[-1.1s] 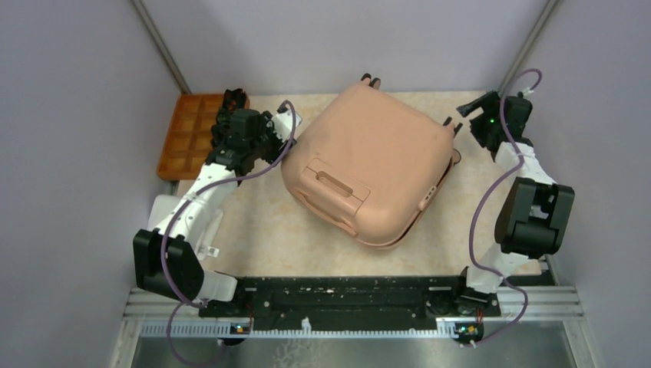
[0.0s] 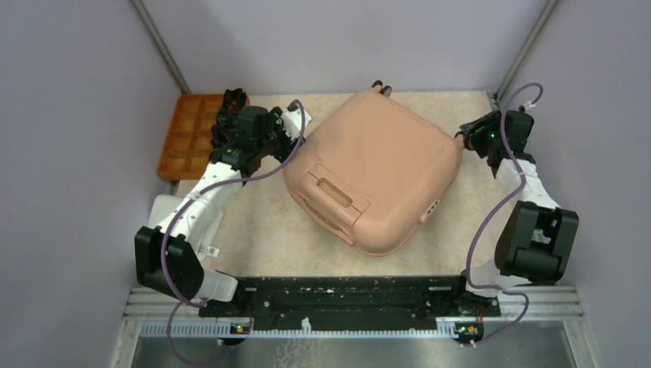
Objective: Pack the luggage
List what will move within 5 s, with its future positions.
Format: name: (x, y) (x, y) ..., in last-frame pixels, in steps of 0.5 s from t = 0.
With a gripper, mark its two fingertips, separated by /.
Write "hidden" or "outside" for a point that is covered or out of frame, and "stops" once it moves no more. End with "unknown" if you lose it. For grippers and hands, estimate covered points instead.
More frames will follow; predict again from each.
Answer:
pink hard-shell suitcase: (373, 169) (370, 168) (367, 167) (364, 166) (361, 165) (358, 164) (355, 164) (352, 163) (349, 162) (346, 161) (343, 160)
robot's left gripper: (282, 130)/(296, 147) (272, 129)/(292, 153) (272, 209)/(281, 232) (287, 185)/(302, 202) (273, 125)/(293, 137) (287, 97)/(307, 110) (255, 102)/(276, 118) (279, 196)/(282, 219) (288, 198)/(297, 219) (265, 151)/(282, 165) (265, 107)/(286, 120)
robot's right gripper: (463, 127)/(471, 139) (481, 114)/(493, 138) (439, 122)/(451, 143) (446, 127)/(455, 146) (432, 164)/(441, 180) (404, 209)/(418, 223) (430, 158)/(447, 171) (452, 116)/(464, 133) (430, 134)/(438, 150) (429, 158)/(438, 173) (401, 189)/(411, 204)

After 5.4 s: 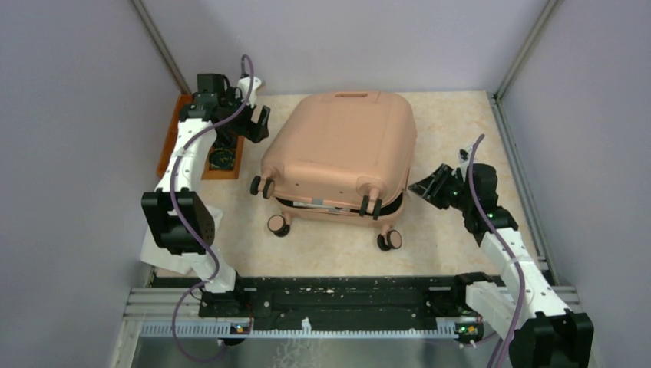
pink hard-shell suitcase: (341, 160) (340, 159) (339, 159) (339, 159) (331, 157) stops
robot's left gripper: (247, 121)/(268, 134) (250, 140)/(268, 150) (253, 144)/(271, 153) (253, 140)/(271, 149) (241, 122)/(260, 131) (243, 112)/(263, 120) (245, 116)/(264, 123) stops
robot's right gripper: (410, 186)/(417, 190) (408, 203)/(418, 206) (407, 197)/(418, 197) (402, 198)/(427, 188) (379, 200)/(400, 183) (371, 204)/(389, 188) (372, 218)/(387, 199) (378, 206)/(383, 198) (380, 203)/(381, 202) (376, 212)/(377, 211) (372, 213)/(389, 199)

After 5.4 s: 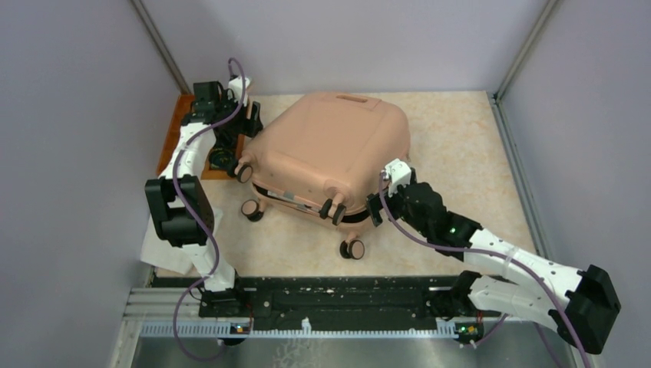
robot's left gripper: (246, 120)/(264, 128) (246, 121)/(264, 129) (246, 126)/(264, 134) (246, 129)/(264, 136) (240, 135)/(260, 141) (242, 149)/(260, 154) (239, 140)/(255, 156) (321, 242)/(317, 255) (336, 239)/(333, 251) (344, 214)/(343, 226) (347, 210)/(347, 222)
robot's right gripper: (366, 203)/(393, 186) (369, 209)/(385, 195) (380, 208)/(394, 196) (386, 224)/(397, 211) (387, 211)/(390, 208) (393, 207)/(393, 207) (391, 211)/(391, 211) (387, 210)/(387, 210) (387, 204)/(388, 204) (390, 196)/(390, 196) (390, 193)/(391, 193)

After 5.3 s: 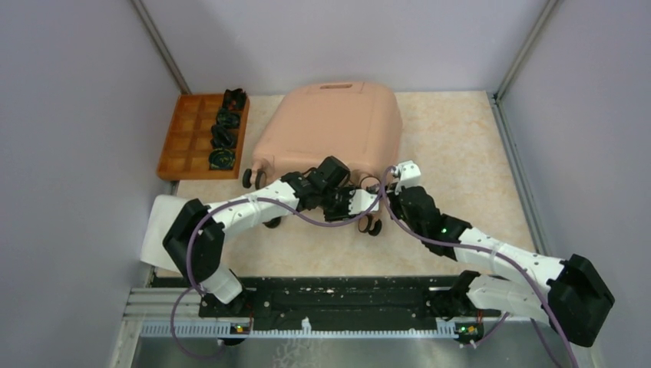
robot's left gripper: (347, 209)/(347, 220) (343, 201)/(343, 211) (341, 200)/(341, 210) (330, 193)/(332, 205) (250, 162)/(264, 182) (234, 164)/(256, 181) (245, 169)/(267, 182) (246, 163)/(259, 168) (254, 161)/(267, 166) (254, 154)/(268, 159) (253, 153)/(268, 159)
robot's right gripper: (388, 197)/(388, 197) (362, 216)/(376, 209) (381, 187)/(396, 182) (380, 177)/(393, 175) (385, 174)/(400, 172) (386, 177)/(401, 175) (387, 182)/(402, 180) (385, 189)/(400, 188) (380, 192)/(395, 192) (385, 190)/(397, 190) (373, 186)/(387, 184)

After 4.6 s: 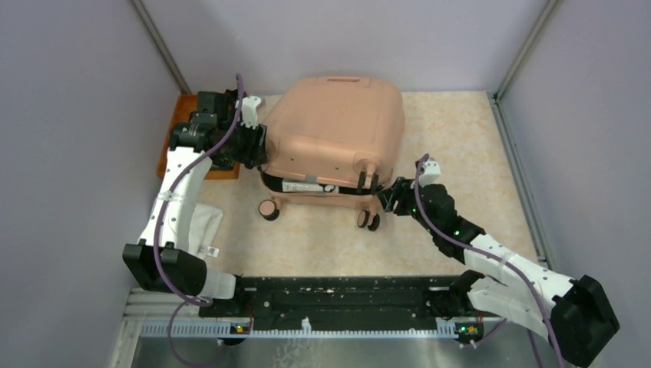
robot's left gripper: (254, 155)/(268, 160) (253, 152)/(267, 157) (255, 153)/(269, 159) (255, 154)/(269, 160) (253, 157)/(267, 163) (253, 162)/(266, 167) (257, 169)/(270, 174) (257, 171)/(270, 177) (253, 174)/(266, 181) (256, 178)/(269, 185) (260, 183)/(270, 190)
robot's right gripper: (379, 192)/(392, 192) (374, 185)/(388, 184) (391, 177)/(400, 177) (404, 175)/(418, 174) (376, 194)/(391, 186) (378, 192)/(385, 186) (367, 213)/(375, 210) (348, 210)/(359, 206) (343, 207)/(356, 204) (330, 226)/(332, 225) (305, 211)/(305, 211)

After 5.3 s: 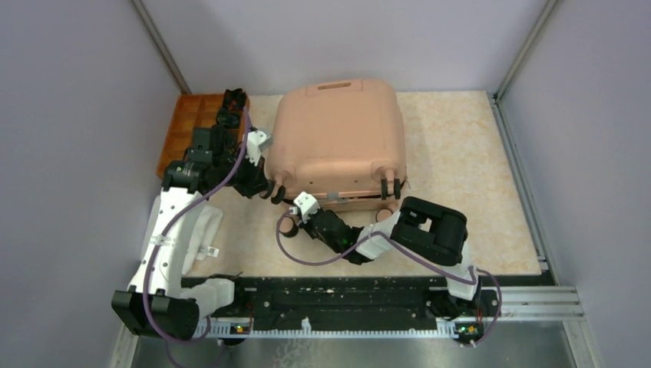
robot's left gripper: (272, 187)/(272, 187) (260, 176)/(281, 192) (266, 181)/(287, 192) (270, 174)/(279, 177) (272, 172)/(283, 178) (281, 171)/(290, 179) (295, 180)/(297, 183) (283, 159)/(290, 165) (313, 208)/(315, 215) (314, 229)/(314, 231) (291, 206)/(291, 206)
robot's right gripper: (302, 212)/(303, 212) (299, 209)/(299, 209) (301, 208)/(301, 208) (300, 204)/(300, 204) (295, 204)/(295, 203) (292, 200)/(292, 200) (284, 202)/(287, 197) (318, 187)/(326, 176) (413, 164)/(428, 172) (414, 170)/(422, 183) (409, 161)/(416, 169)

